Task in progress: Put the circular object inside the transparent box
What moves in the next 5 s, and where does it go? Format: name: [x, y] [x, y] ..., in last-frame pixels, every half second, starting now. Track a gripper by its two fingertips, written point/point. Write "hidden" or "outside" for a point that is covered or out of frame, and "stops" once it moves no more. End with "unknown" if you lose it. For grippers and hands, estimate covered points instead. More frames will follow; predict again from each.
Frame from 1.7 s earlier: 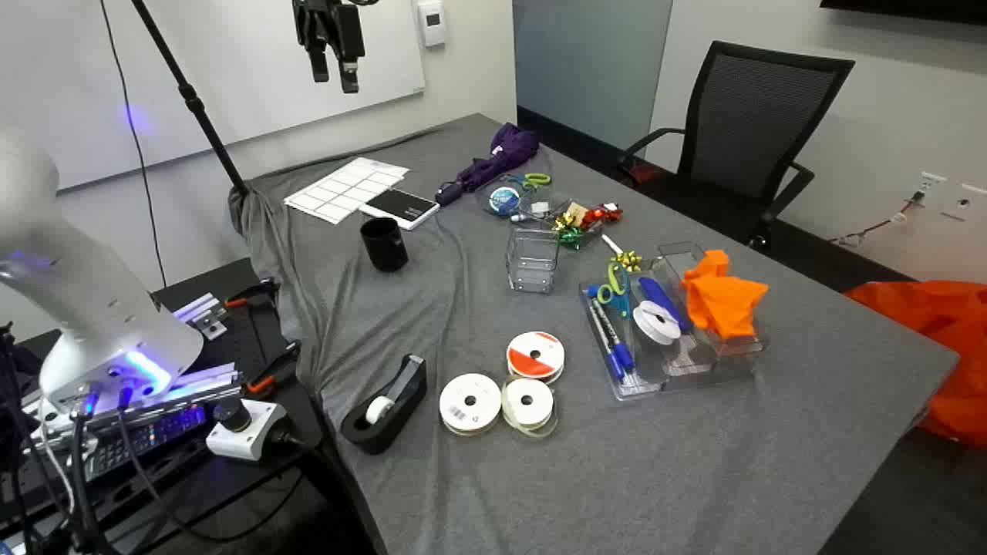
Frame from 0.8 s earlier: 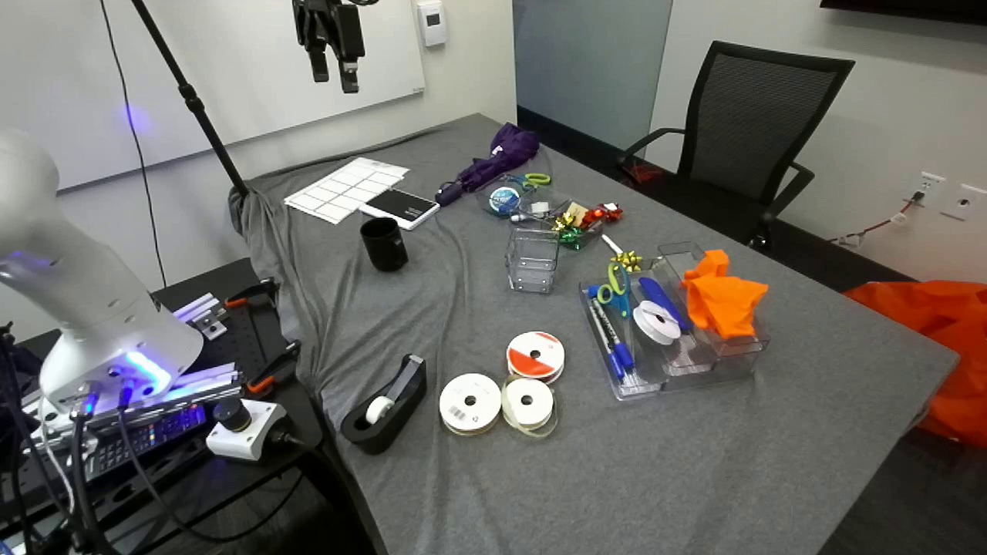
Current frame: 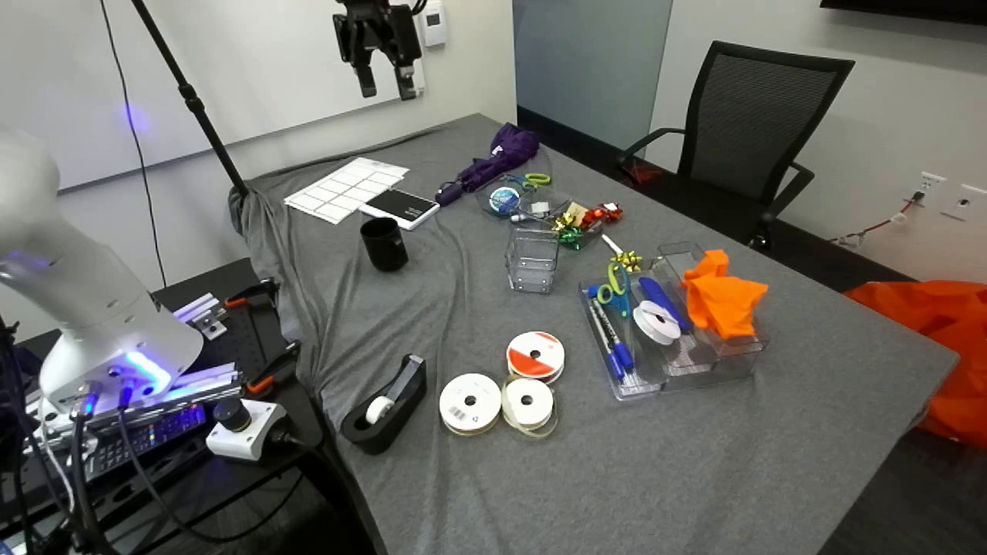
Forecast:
gripper: [410, 95]/[374, 95] [493, 127]/[443, 132] [568, 137]/[513, 156] [567, 134]/[513, 154] [598, 166]/[544, 187] [636, 219]/[581, 238] [664, 265]/[610, 285] [676, 300]/[624, 321] [671, 304]/[624, 328] [675, 305]/[631, 330] [670, 319]/[646, 333]

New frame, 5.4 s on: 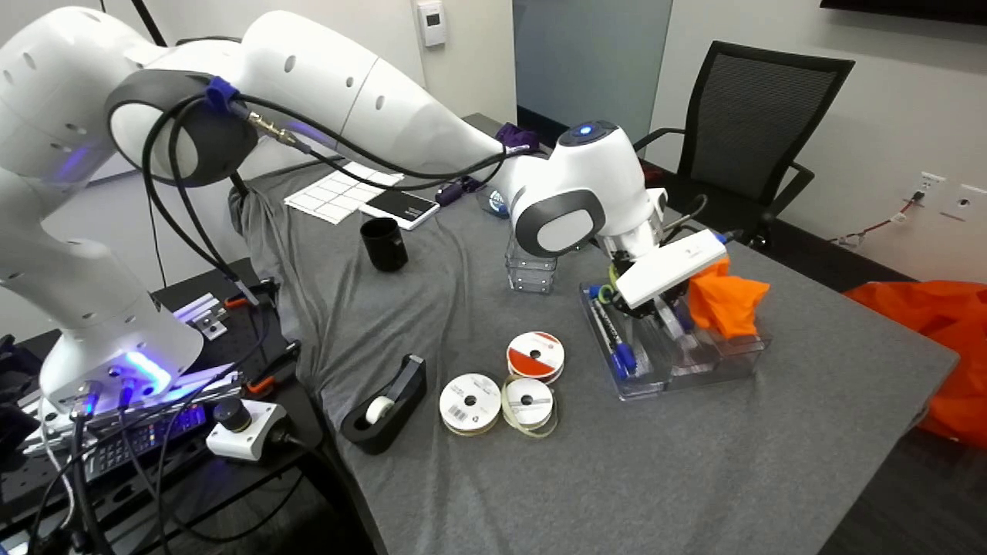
white ribbon spool: [666, 318] [660, 287] [602, 238] [582, 231] [568, 230] [553, 233] [537, 250] [530, 264] stops
gripper: [672, 317]/[661, 323] [669, 293]/[658, 299] [605, 235]/[595, 240] [581, 232]/[572, 237] [574, 229]/[564, 234] [556, 229]/[548, 235] [536, 246]/[528, 252] [533, 249]/[516, 264] [533, 229]/[504, 254] [523, 240]/[493, 267] [526, 265]/[492, 293]

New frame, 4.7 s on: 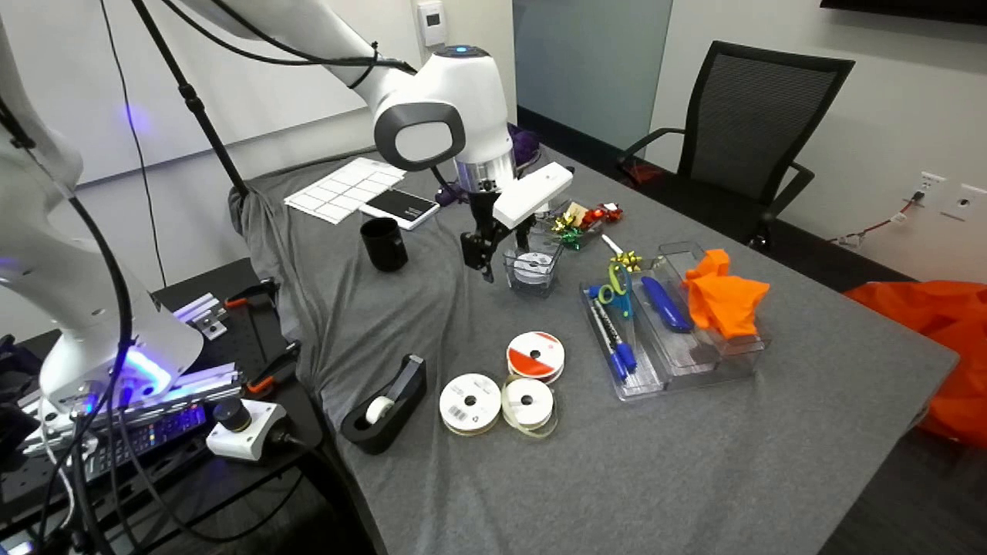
gripper: [523, 252]/[492, 279] [531, 267]/[496, 296] [534, 273]/[500, 304] [529, 279]/[490, 304] [522, 291]/[482, 307] [526, 304]/[487, 314] [526, 303]/[487, 313] [531, 317]/[494, 322] [528, 329]/[492, 330] [542, 338]/[507, 336] [545, 345]/[510, 342]

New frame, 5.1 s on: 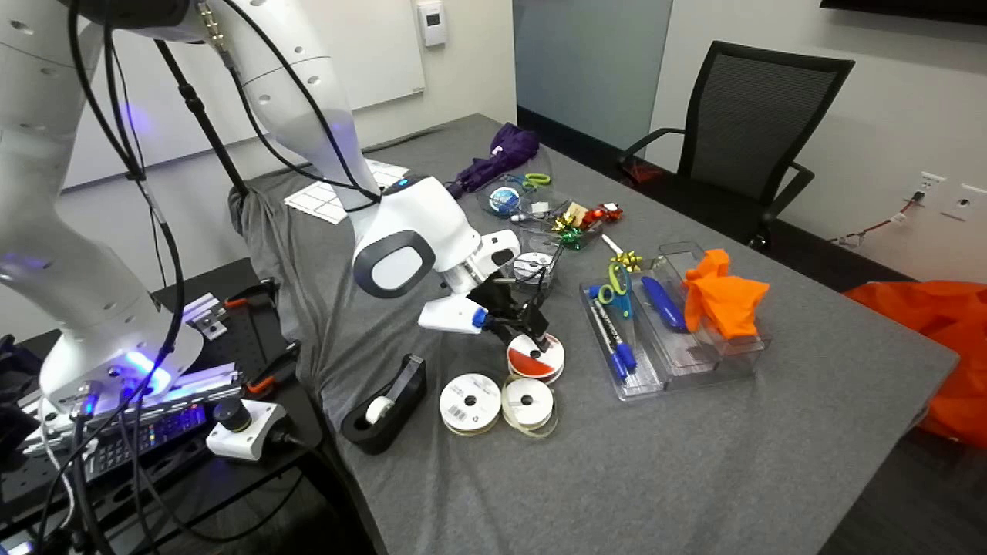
orange and white ribbon spool: [535, 356] [550, 362] [557, 369] [554, 367] [528, 339] [507, 297] [486, 254] [479, 222] [511, 196] [530, 195] [531, 223]
gripper: [544, 345]/[511, 343] [540, 353]/[525, 351] [539, 349]/[538, 349] [538, 346]/[537, 346] [515, 319]/[515, 319] [484, 274]/[484, 273] [464, 232]/[464, 231] [463, 206]/[462, 205] [495, 173]/[494, 173] [528, 165]/[527, 164] [527, 202]/[526, 201]

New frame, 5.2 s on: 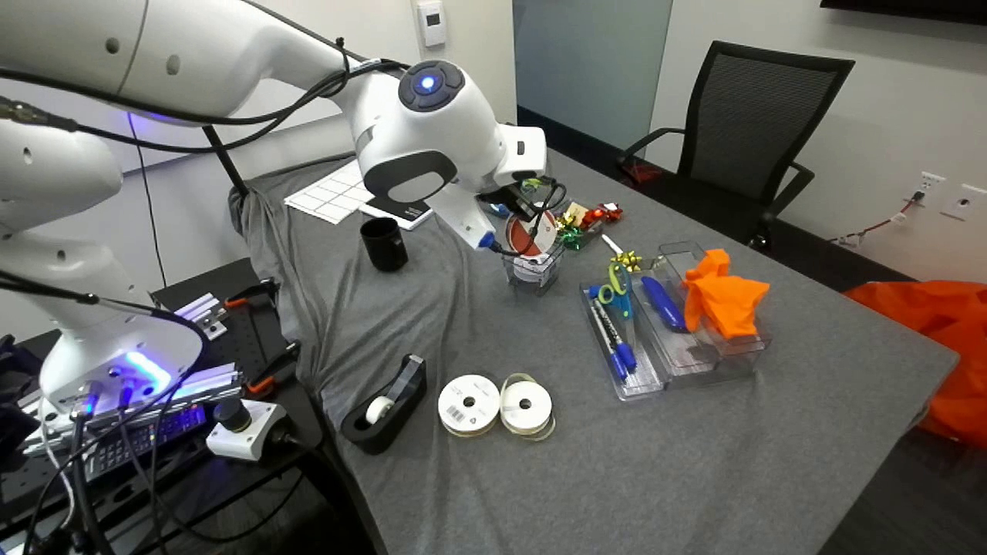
gripper: [525, 215]/[524, 214] [526, 225]/[525, 224] [533, 239]/[515, 227] [522, 266]/[487, 245] [505, 297]/[468, 278] [508, 289]/[474, 268] [525, 282]/[497, 248] [543, 286]/[520, 248] [537, 278]/[522, 239] [530, 272]/[527, 232] [525, 283]/[531, 250]

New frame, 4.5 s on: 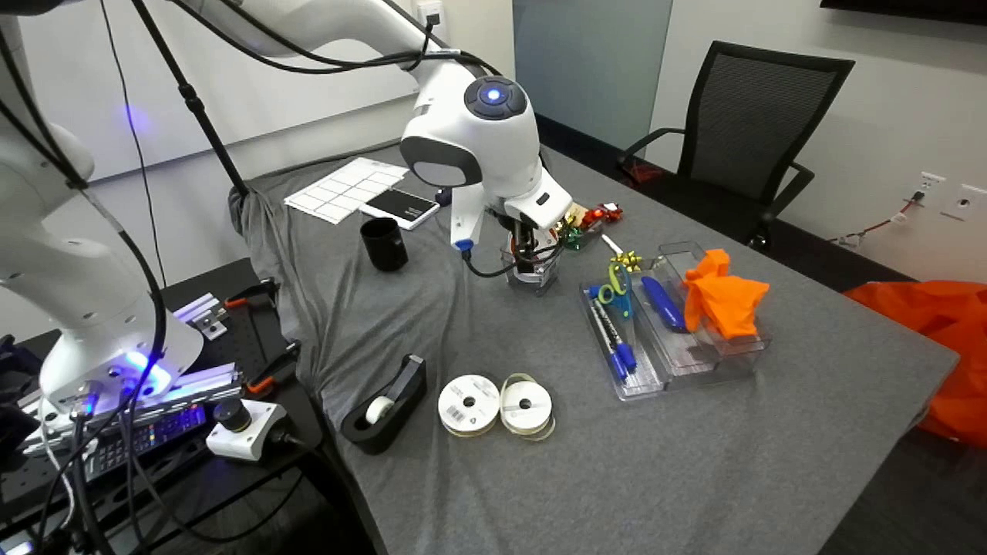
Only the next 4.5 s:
white ribbon spool: [532, 267] [531, 267] [530, 267] [529, 267] [530, 262] [526, 246] [502, 234] [465, 261] [461, 307] [473, 327]
orange and white ribbon spool: [534, 244] [531, 245] [529, 246] [528, 247] [528, 241] [523, 224] [497, 209] [457, 235] [455, 280] [467, 301]
small transparent box: [534, 259] [531, 259] [529, 259] [528, 259] [530, 252] [526, 237] [501, 223] [463, 249] [461, 294] [472, 315]
gripper: [530, 271]/[527, 231] [525, 283]/[531, 248] [525, 276]/[530, 262] [530, 267]/[531, 265] [533, 264]/[534, 262] [532, 245]/[533, 244] [508, 221]/[508, 220] [470, 255]/[470, 253] [472, 299]/[471, 297] [486, 312]/[484, 298]

